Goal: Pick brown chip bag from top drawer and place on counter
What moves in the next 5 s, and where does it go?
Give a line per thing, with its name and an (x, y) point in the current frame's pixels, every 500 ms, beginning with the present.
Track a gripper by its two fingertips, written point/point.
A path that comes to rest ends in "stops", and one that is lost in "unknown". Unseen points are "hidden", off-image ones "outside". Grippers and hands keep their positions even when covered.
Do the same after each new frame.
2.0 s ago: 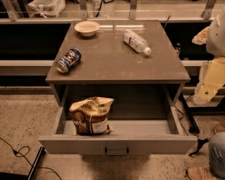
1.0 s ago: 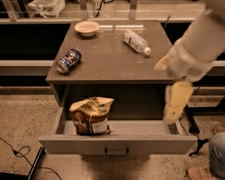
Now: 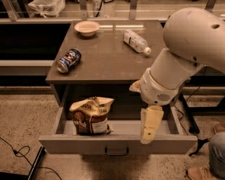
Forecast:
brown chip bag: (91, 116) (91, 116) (91, 116) (91, 116) (91, 116) (91, 116) (91, 116) (91, 117) (84, 114) (72, 105) (54, 85)
robot gripper: (130, 89)/(144, 142) (123, 88)/(132, 141) (111, 81)/(112, 133) (103, 80)/(104, 129) (105, 84)/(105, 133) (105, 89)/(102, 135) (103, 93)/(98, 133) (98, 103)/(94, 119) (90, 101)/(89, 111) (78, 89)/(78, 97) (59, 65)/(62, 74)

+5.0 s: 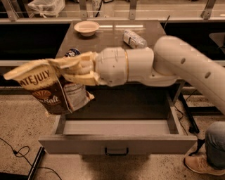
brown chip bag: (54, 85) (62, 44) (76, 27) (92, 22) (109, 17) (116, 24) (122, 26) (119, 26) (114, 26) (110, 29) (108, 36)
robot gripper: (59, 65)/(62, 74) (63, 16)/(65, 23) (77, 0)/(79, 4) (96, 0)/(98, 2) (115, 0)/(117, 0) (121, 1)/(123, 9) (124, 4)/(127, 14) (122, 5)/(125, 14) (118, 5)/(120, 15) (114, 11)/(116, 20) (115, 21)/(115, 29)

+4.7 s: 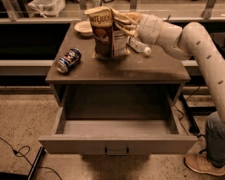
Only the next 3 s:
brown chip bag: (109, 33) (108, 37) (108, 39) (107, 40) (106, 40) (106, 42) (106, 42)
robot gripper: (115, 16)/(115, 24) (115, 24)/(115, 31) (115, 27)/(116, 35) (116, 28)/(116, 37) (114, 28)/(115, 37) (121, 16)/(118, 58) (137, 6)/(135, 67)

